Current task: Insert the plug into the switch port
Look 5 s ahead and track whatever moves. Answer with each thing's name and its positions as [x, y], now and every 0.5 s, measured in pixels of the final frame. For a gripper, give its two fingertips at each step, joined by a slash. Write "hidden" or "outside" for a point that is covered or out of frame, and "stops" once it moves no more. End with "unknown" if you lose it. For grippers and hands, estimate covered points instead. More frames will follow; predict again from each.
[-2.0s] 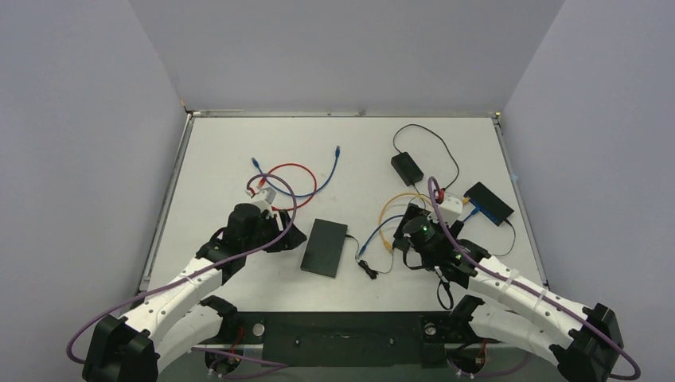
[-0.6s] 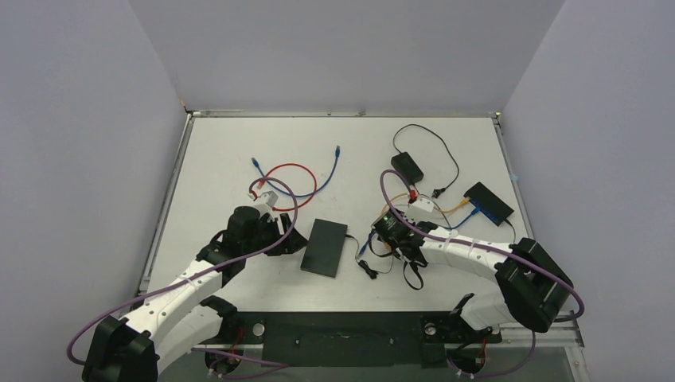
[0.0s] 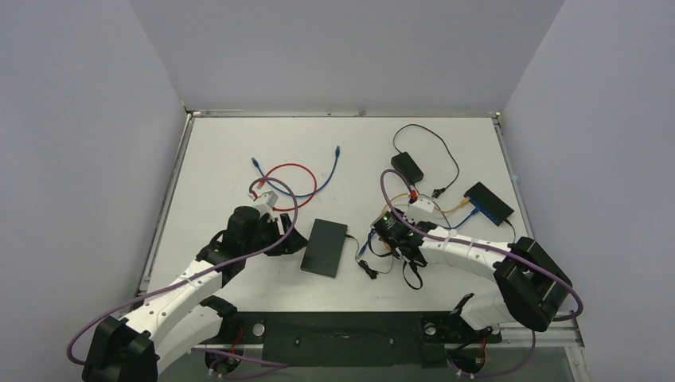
small black power adapter with cord: [384, 254] [384, 254] [386, 251] [388, 246] [388, 240] [371, 220] [356, 205] [344, 200] [314, 206] [291, 220] [289, 237]
robot's left gripper: [291, 242]/[307, 241] [291, 242]/[307, 241] [291, 243]/[306, 242] [291, 243]/[306, 242] [292, 244]/[307, 242] [291, 242]/[306, 241] [289, 238]/[305, 236] [287, 241]/[302, 239] [284, 246]/[298, 243] [275, 240]/[289, 238] [273, 243]/[287, 240]
robot's right gripper: [392, 234]/[412, 243] [393, 235]/[410, 242] [394, 235]/[408, 241] [403, 230]/[418, 236] [407, 215]/[424, 219] [375, 203]/[392, 204] [353, 182]/[371, 182] [337, 181]/[352, 177] [296, 195]/[307, 186] [267, 224]/[274, 213] [265, 244]/[275, 228]

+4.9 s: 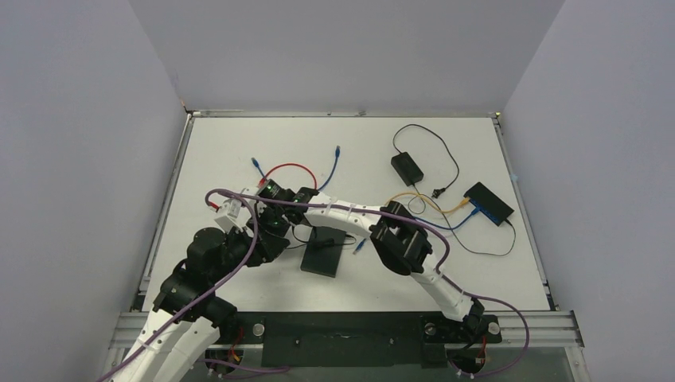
dark grey network switch: [325, 248] [325, 248] [325, 248] [325, 248] [325, 248] [325, 248] [325, 248] [325, 251] [324, 272] [327, 282] [328, 288]
small black power adapter with cord: [289, 236] [289, 238] [289, 240] [289, 242] [290, 241] [291, 237] [297, 225] [298, 220] [296, 225] [297, 229] [298, 231]
robot's left gripper: [273, 243]/[288, 240] [271, 242]/[285, 240] [269, 238]/[283, 236] [269, 237]/[284, 236] [269, 237]/[285, 235] [270, 236]/[286, 235] [271, 234]/[287, 233] [272, 234]/[288, 232] [269, 233]/[285, 232] [269, 237]/[284, 236] [286, 247]/[300, 243]
robot's right gripper: [266, 244]/[273, 232] [268, 232]/[285, 212] [309, 232]/[326, 221] [323, 258]/[328, 256] [321, 252]/[324, 251] [323, 240]/[326, 239] [326, 220]/[329, 219] [321, 217]/[324, 217] [301, 247]/[304, 245] [309, 244]/[317, 237] [350, 281]/[358, 275]

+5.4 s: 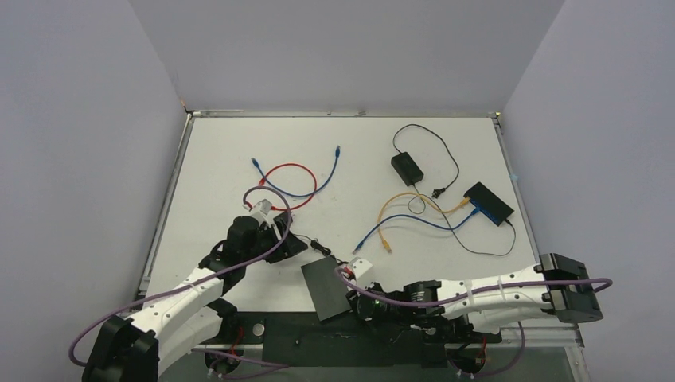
dark grey network switch: [328, 288] [328, 288] [328, 280] [328, 261] [317, 249] [306, 253] [301, 264] stops
small black power adapter with cord: [298, 231] [298, 231] [295, 228] [289, 225] [274, 225] [262, 235] [256, 257] stops
robot's left gripper: [294, 248]/[306, 245] [299, 253]/[309, 249] [303, 258]/[312, 256] [303, 253]/[311, 251] [293, 263]/[301, 261] [303, 279]/[310, 276] [304, 266]/[310, 263] [296, 265]/[308, 261] [292, 262]/[306, 259] stops
robot's right gripper: [355, 315]/[362, 308] [353, 319]/[361, 312] [354, 299]/[362, 294] [357, 276]/[366, 272] [346, 242]/[354, 237] [295, 225]/[302, 220] [297, 233]/[306, 227] [321, 191]/[340, 188] [331, 168]/[354, 172] [326, 160]/[340, 164] [331, 161]/[343, 164]

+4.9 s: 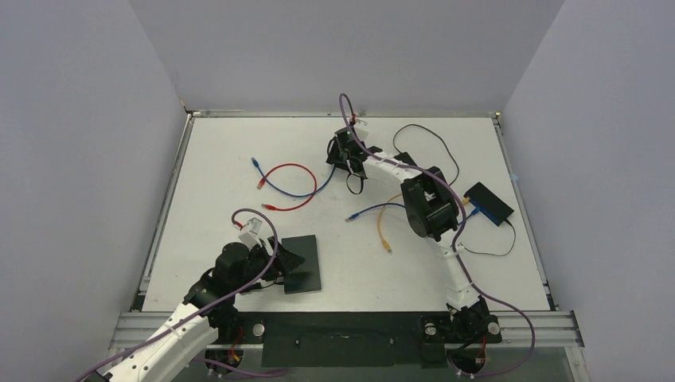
short blue ethernet cable: [302, 183] [302, 183] [302, 183] [302, 185] [311, 183] [335, 173] [364, 183] [380, 230] [383, 270] [374, 297] [368, 316]
robot's left gripper: [290, 262]/[304, 258] [290, 261]/[304, 257] [292, 260]/[304, 257] [292, 262]/[304, 259] [292, 262]/[304, 260] [287, 251]/[300, 250] [282, 242]/[296, 243] [284, 232]/[298, 235] [289, 220]/[298, 236] [283, 237]/[286, 269] [287, 264]/[284, 300]
robot's right gripper: [330, 161]/[342, 164] [329, 164]/[341, 166] [330, 169]/[338, 169] [333, 171]/[335, 171] [343, 176]/[345, 176] [357, 143]/[359, 143] [380, 138]/[383, 138] [395, 191]/[397, 190] [377, 242]/[378, 239] [354, 279]/[354, 276] [343, 292]/[343, 290]

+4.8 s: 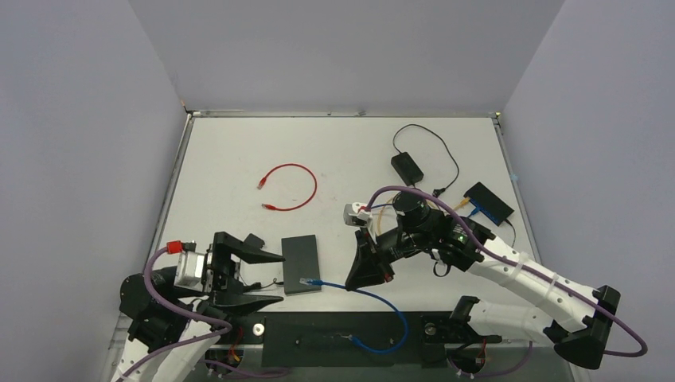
short blue ethernet cable: [369, 313] [365, 320] [358, 324] [355, 325] [354, 325] [353, 326] [352, 326] [356, 322] [368, 303] [382, 293] [389, 289]
robot's left gripper: [284, 257]/[283, 293] [290, 270]/[287, 301] [291, 271]/[289, 299] [290, 276]/[289, 296] [288, 272]/[288, 292] [285, 272]/[286, 292] [285, 282]/[285, 285] [294, 271]/[294, 275] [309, 243]/[310, 245] stops
robot's right gripper: [346, 288]/[345, 286] [338, 293]/[337, 290] [330, 291]/[329, 288] [327, 291]/[326, 289] [326, 291]/[325, 289] [326, 292]/[325, 290] [326, 292]/[325, 290] [334, 282]/[333, 268] [341, 254]/[345, 233] [333, 273]/[334, 253] [326, 253]/[329, 242]

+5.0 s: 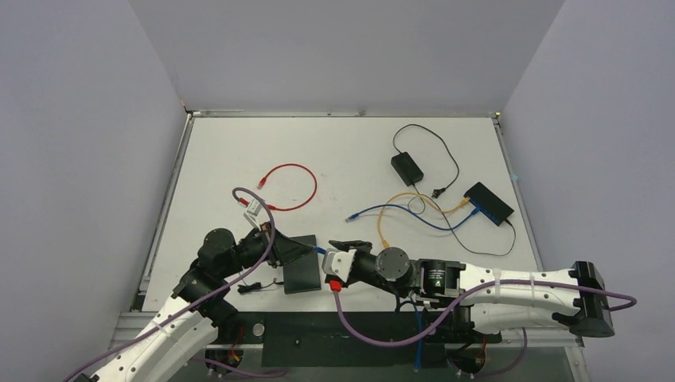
short blue ethernet cable: [389, 289] [387, 288] [386, 288] [386, 288] [385, 287] [391, 289] [401, 294] stops
robot's left gripper: [312, 247]/[312, 247] [311, 246]/[311, 246] [310, 246]/[311, 246] [310, 247]/[311, 246] [310, 247]/[311, 247] [298, 247]/[304, 246] [280, 258]/[290, 255] [277, 265]/[289, 261] [283, 267]/[293, 264] [290, 266]/[299, 264] [290, 265]/[299, 264]
robot's right gripper: [325, 253]/[328, 242] [319, 256]/[322, 244] [317, 257]/[320, 245] [318, 253]/[319, 247] [318, 253]/[319, 248] [331, 252]/[333, 247] [341, 266]/[342, 261] [340, 280]/[341, 275] [337, 284]/[338, 280] stops

